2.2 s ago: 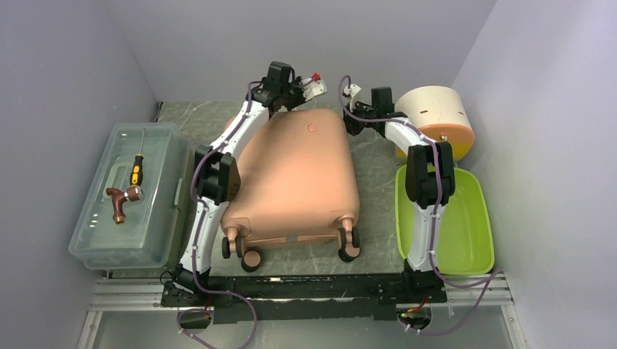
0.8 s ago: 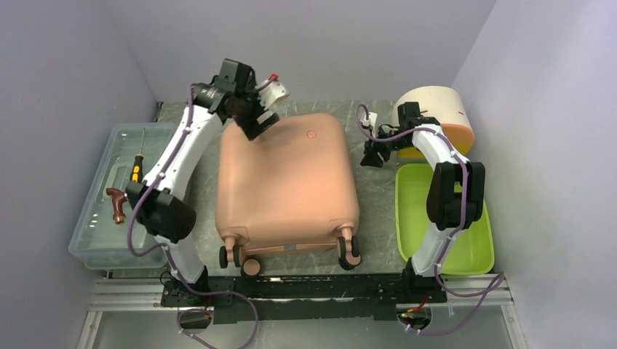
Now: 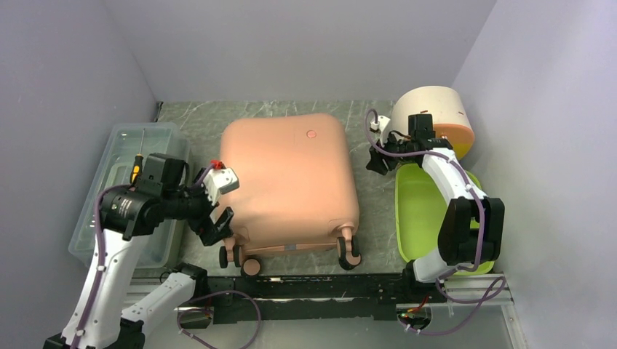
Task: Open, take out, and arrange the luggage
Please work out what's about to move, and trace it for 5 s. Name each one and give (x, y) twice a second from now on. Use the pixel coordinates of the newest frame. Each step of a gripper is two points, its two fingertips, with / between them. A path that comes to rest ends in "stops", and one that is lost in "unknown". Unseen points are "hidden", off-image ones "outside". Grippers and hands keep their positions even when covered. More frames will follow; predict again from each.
left gripper: (231, 210)/(208, 185) (240, 211)/(218, 189) (240, 204)/(222, 192) (229, 187)/(218, 175) (240, 163)/(221, 142) (238, 139)/(224, 128) (245, 112)/(231, 103) (280, 96)/(264, 84) (294, 89)/(275, 75) (266, 131)/(247, 107) (232, 183)/(210, 158)
right gripper: (367, 168)/(370, 156) (367, 165)/(370, 154) (365, 168)/(369, 157) (365, 171)/(368, 160) (368, 190)/(369, 179) (359, 211)/(357, 199) (355, 211)/(352, 199) (348, 213)/(346, 199) (348, 204)/(347, 187) (349, 208)/(347, 183) (313, 229)/(305, 190)

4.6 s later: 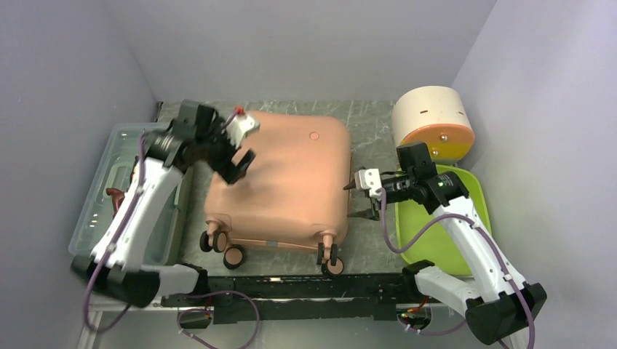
pink hard-shell suitcase: (280, 185) (280, 185) (279, 181) (278, 159) (281, 148) (283, 148) (283, 149) (280, 149) stops
left gripper: (253, 153)/(233, 125) (224, 195)/(201, 170) (213, 191)/(190, 168) (210, 185)/(187, 165) (210, 181)/(188, 162) (212, 160)/(194, 147) (217, 146)/(201, 141) (217, 140)/(201, 132) (221, 140)/(201, 127) (225, 139)/(201, 121) (226, 139)/(201, 121)
right gripper: (348, 215)/(345, 187) (299, 234)/(289, 192) (263, 249)/(257, 195) (253, 201)/(261, 149) (300, 149)/(326, 102) (364, 140)/(377, 113) (361, 153)/(373, 127) (353, 155)/(363, 135) (351, 155)/(358, 139) (349, 154)/(353, 142) (350, 154)/(354, 143)

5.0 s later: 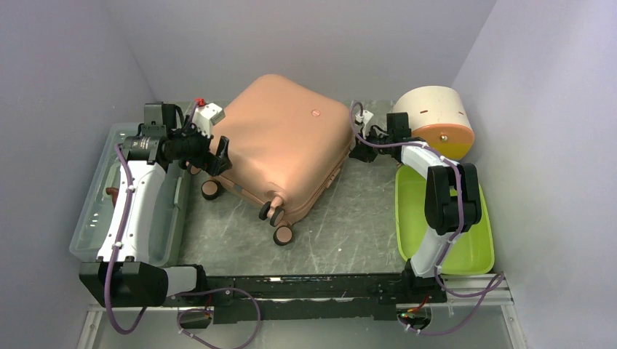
pink hard-shell suitcase: (276, 148) (276, 148) (276, 148) (276, 148) (276, 148) (278, 150) (283, 152) (290, 164) (297, 176) (304, 187) (305, 187)
left gripper: (226, 139)/(201, 121) (229, 140)/(204, 121) (231, 144)/(207, 124) (230, 108)/(205, 93) (236, 69)/(207, 56) (252, 75)/(220, 59) (264, 79)/(240, 67) (279, 90)/(260, 81) (296, 102)/(278, 93) (313, 114)/(295, 103) (282, 137)/(261, 106)
right gripper: (350, 154)/(354, 143) (356, 146)/(358, 132) (353, 131)/(353, 119) (352, 128)/(351, 117) (353, 130)/(352, 118) (356, 133)/(356, 121) (362, 136)/(362, 125) (370, 159)/(369, 147) (367, 155)/(365, 144) (361, 140)/(357, 130) (357, 135)/(352, 124)

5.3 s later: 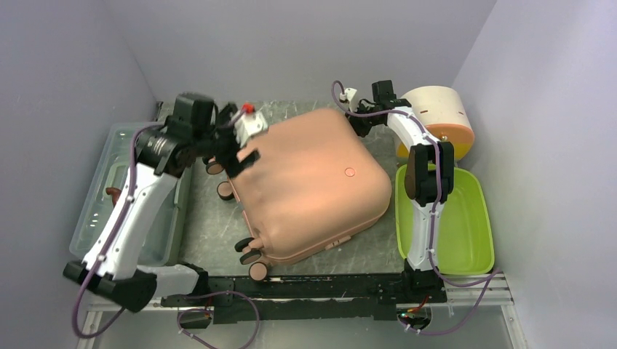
pink hard-shell suitcase: (305, 186) (305, 186) (305, 186) (305, 186) (306, 185) (301, 183) (282, 181) (273, 179) stops
left gripper: (257, 153)/(234, 107) (252, 203)/(238, 180) (255, 218)/(241, 197) (251, 186)/(237, 171) (253, 174)/(239, 161) (252, 157)/(239, 146) (249, 124)/(236, 114) (250, 100)/(234, 88) (251, 98)/(233, 86) (277, 112)/(257, 93) (269, 139)/(249, 116)
right gripper: (354, 132)/(348, 121) (354, 133)/(349, 121) (353, 131)/(347, 119) (363, 139)/(356, 123) (367, 148)/(360, 132) (365, 154)/(357, 141) (356, 186)/(350, 172) (350, 190)/(347, 177) (360, 180)/(359, 167) (355, 178)/(357, 167) (352, 177)/(350, 164)

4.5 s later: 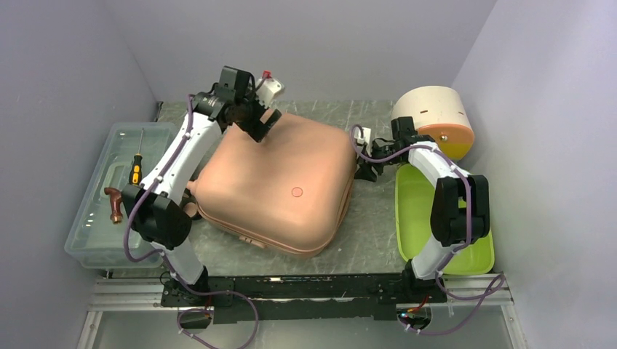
left gripper: (280, 113)/(259, 94) (268, 141)/(248, 118) (256, 163)/(238, 139) (220, 195)/(209, 169) (209, 197)/(205, 157) (201, 191)/(203, 162) (200, 189)/(200, 160) (200, 190)/(202, 161) (201, 193)/(203, 165) (197, 176)/(199, 150) (204, 168)/(201, 135)
right gripper: (355, 177)/(357, 167) (352, 177)/(350, 164) (352, 178)/(349, 164) (353, 176)/(352, 162) (351, 173)/(353, 160) (350, 173)/(354, 159) (354, 171)/(358, 157) (361, 169)/(367, 153) stops

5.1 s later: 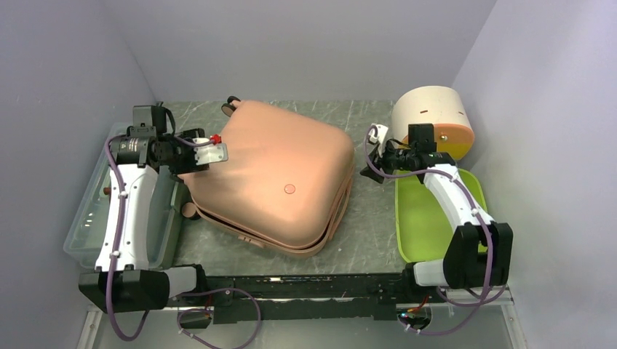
left gripper: (207, 167)/(202, 131) (224, 144)/(192, 99) (231, 136)/(194, 99) (229, 134)/(190, 101) (221, 133)/(182, 103) (214, 130)/(176, 104) (213, 130)/(175, 104) (220, 119)/(181, 93) (225, 104)/(188, 80) stops
right gripper: (361, 173)/(368, 156) (357, 175)/(363, 161) (354, 171)/(360, 157) (353, 172)/(359, 158) (353, 171)/(359, 159) (353, 168)/(359, 156) (354, 165)/(359, 152) (354, 156)/(355, 143) (355, 148)/(352, 136) (356, 156)/(354, 143) (356, 162)/(355, 149)

